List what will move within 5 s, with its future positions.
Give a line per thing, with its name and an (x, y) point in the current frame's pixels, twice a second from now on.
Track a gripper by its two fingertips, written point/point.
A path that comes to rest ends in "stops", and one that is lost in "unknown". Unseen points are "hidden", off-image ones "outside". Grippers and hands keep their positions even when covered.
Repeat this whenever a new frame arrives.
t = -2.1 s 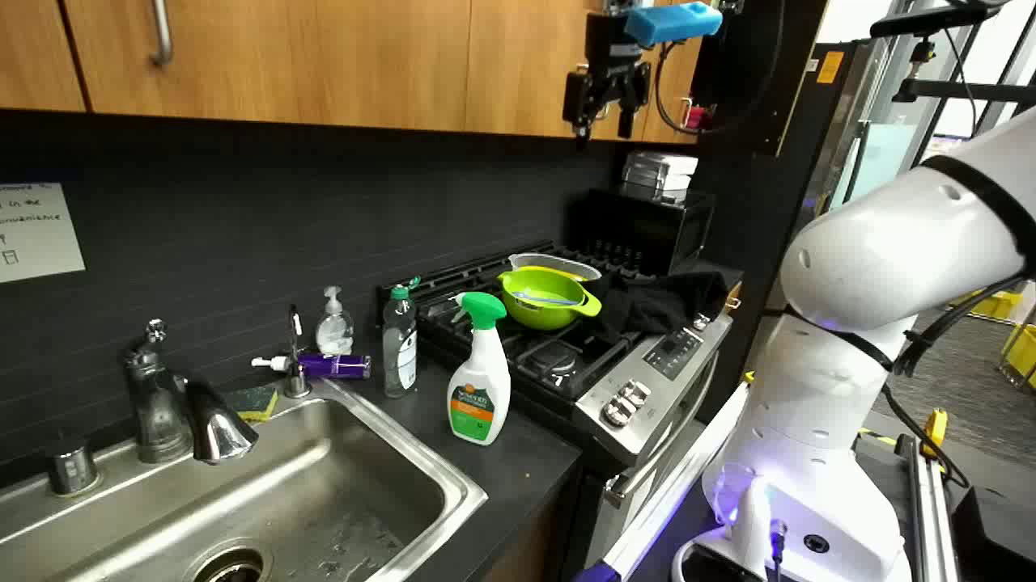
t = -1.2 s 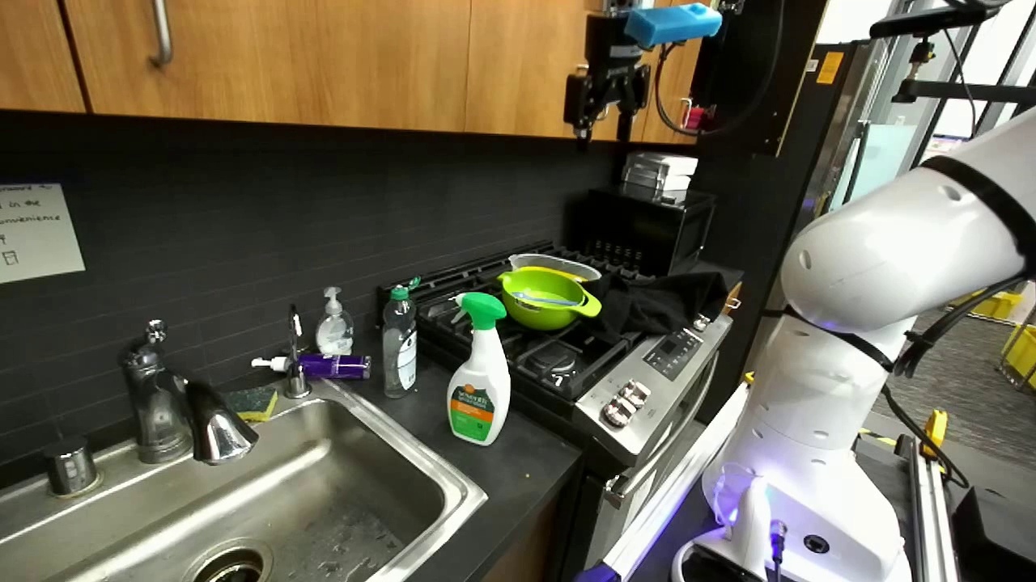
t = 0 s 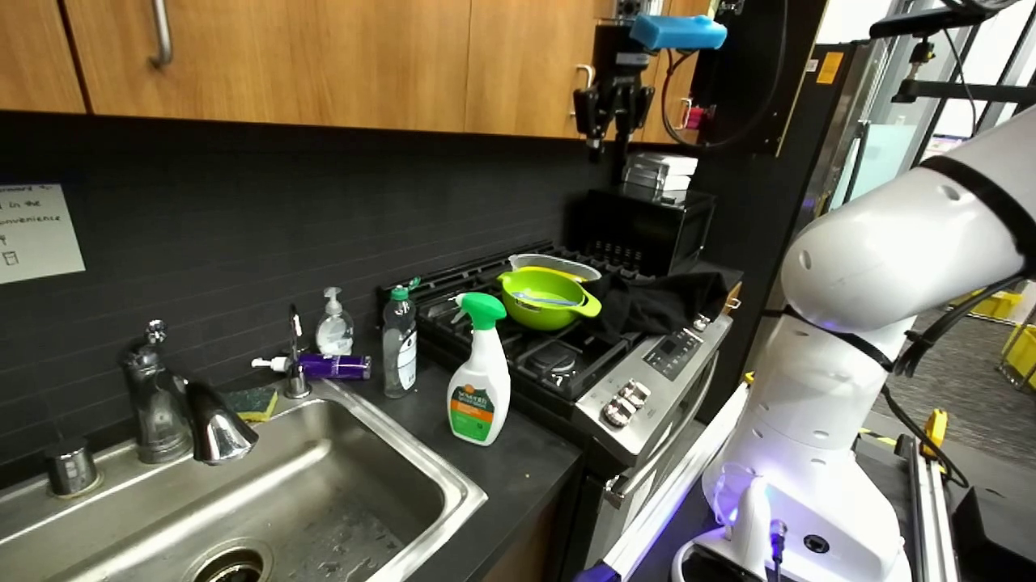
gripper: (618, 159)/(596, 164) (621, 156)/(591, 162) (625, 151)/(586, 159) (625, 151)/(586, 159) (621, 162)/(582, 172) (605, 174)/(567, 185) (600, 185)/(566, 187) (583, 214)/(569, 214) (595, 196)/(559, 197) (583, 200)/(559, 202) (607, 229)/(593, 232)

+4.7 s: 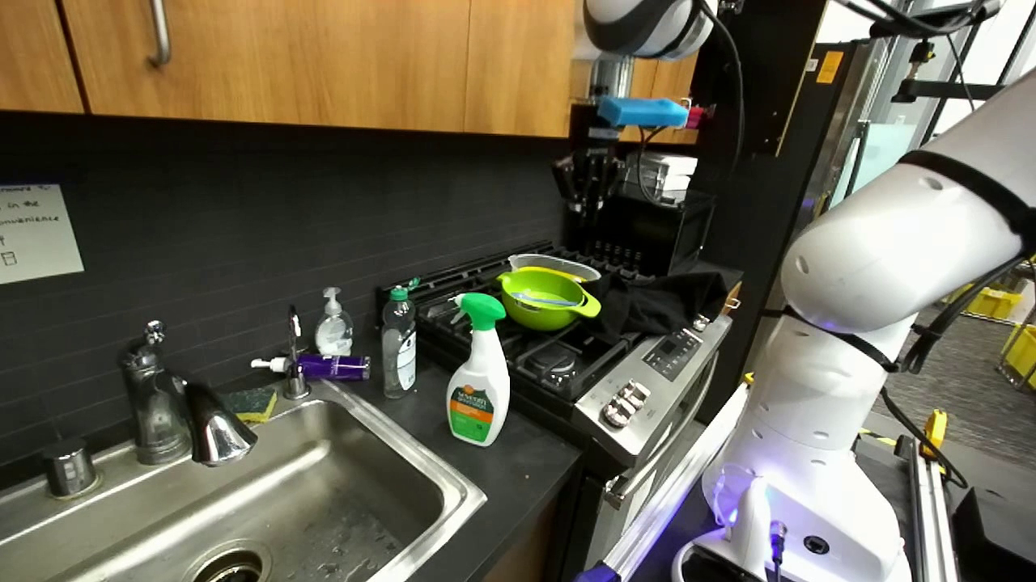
gripper: (590, 225)/(579, 227) (626, 208)/(601, 210) (653, 170)/(627, 165) (593, 181)/(589, 180) (598, 181)/(587, 181) (599, 182)/(587, 181) (597, 181)/(585, 180) (540, 174)/(527, 176) (502, 209)/(493, 204) (478, 228)/(459, 216) (466, 243)/(436, 237)

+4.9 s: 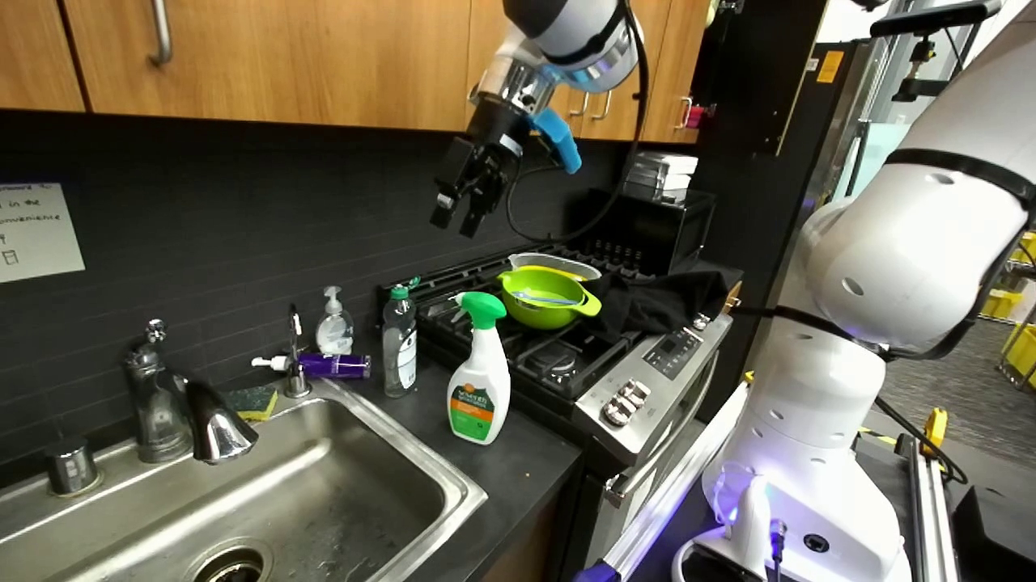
gripper: (465, 238)/(440, 229) (488, 253)/(449, 256) (506, 241)/(467, 249) (508, 243)/(472, 249) (505, 251)/(470, 256) (504, 263)/(469, 269) (492, 286)/(456, 292) (489, 298)/(447, 303) (489, 309)/(443, 315) (492, 309)/(446, 315) (483, 313)/(457, 316)

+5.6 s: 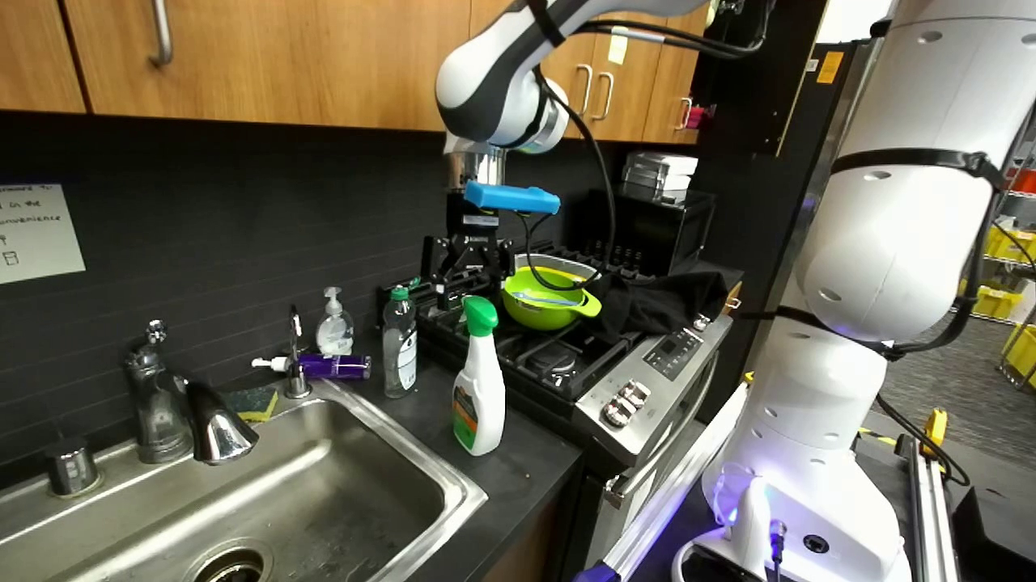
white spray bottle with green nozzle: (477, 385) (477, 385) (476, 386) (478, 385) (487, 379) (497, 373) (506, 368) (517, 358) (528, 328) (542, 312) (553, 303)
gripper: (493, 305)/(446, 310) (495, 310)/(457, 314) (489, 315)/(470, 317) (490, 314)/(470, 317) (493, 306)/(474, 308) (513, 300)/(494, 301) (524, 297)/(504, 298) (538, 292)/(518, 291) (553, 254)/(533, 253) (564, 236)/(544, 234) (578, 224)/(558, 221)

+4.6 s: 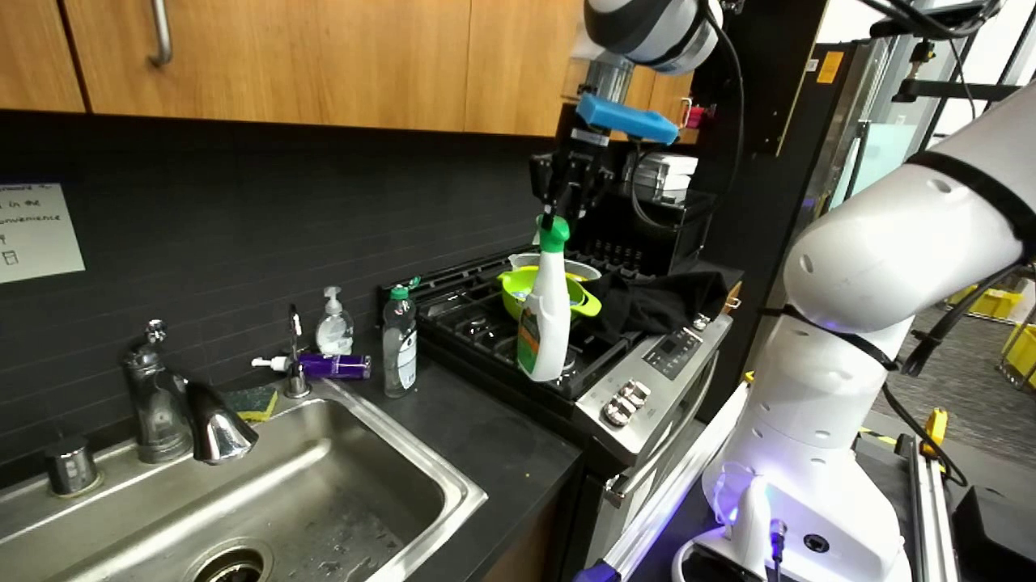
white spray bottle with green nozzle: (546, 310) (555, 301) (555, 299) (549, 298) (518, 289) (492, 289) (483, 294) (502, 286) (524, 276) (546, 267) (546, 268)
gripper: (567, 233)/(548, 230) (579, 223)/(560, 220) (583, 223)/(564, 218) (582, 222)/(563, 215) (556, 214)/(536, 205) (529, 214)/(507, 205) (518, 217)/(495, 209) (536, 212)/(513, 203) (567, 201)/(545, 192) (583, 193)/(562, 184) (584, 195)/(563, 186)

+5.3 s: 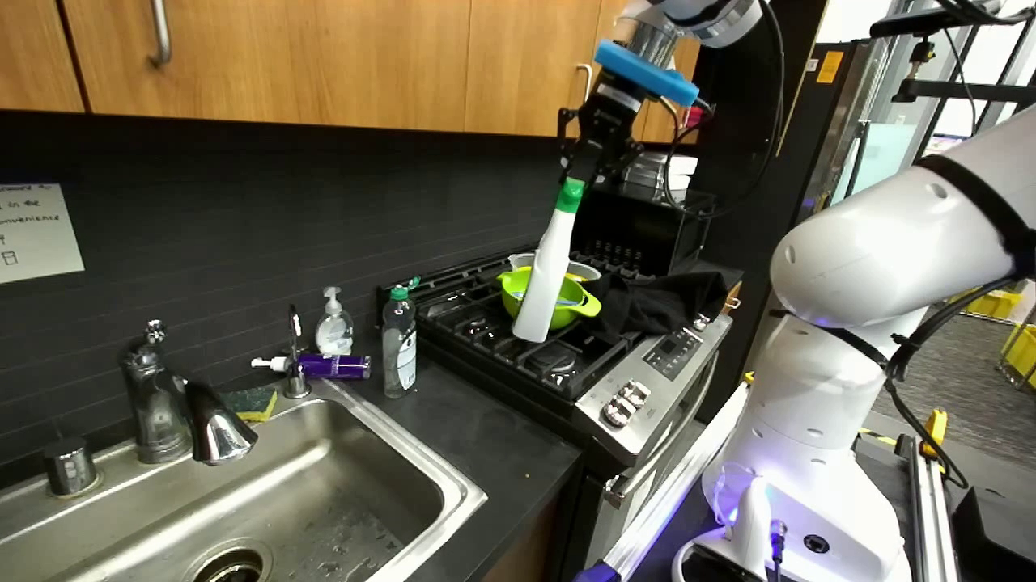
white spray bottle with green nozzle: (546, 268) (544, 268) (558, 268) (573, 268) (586, 269) (606, 253) (623, 221) (630, 200) (627, 200) (625, 207) (622, 218)
gripper: (583, 196)/(562, 187) (581, 197)/(560, 188) (584, 201)/(563, 192) (604, 202)/(585, 193) (622, 204)/(603, 195) (645, 193)/(627, 183) (667, 152)/(649, 142) (670, 133)/(652, 123) (667, 132)/(649, 122) (664, 141)/(645, 132) (656, 150)/(638, 142)

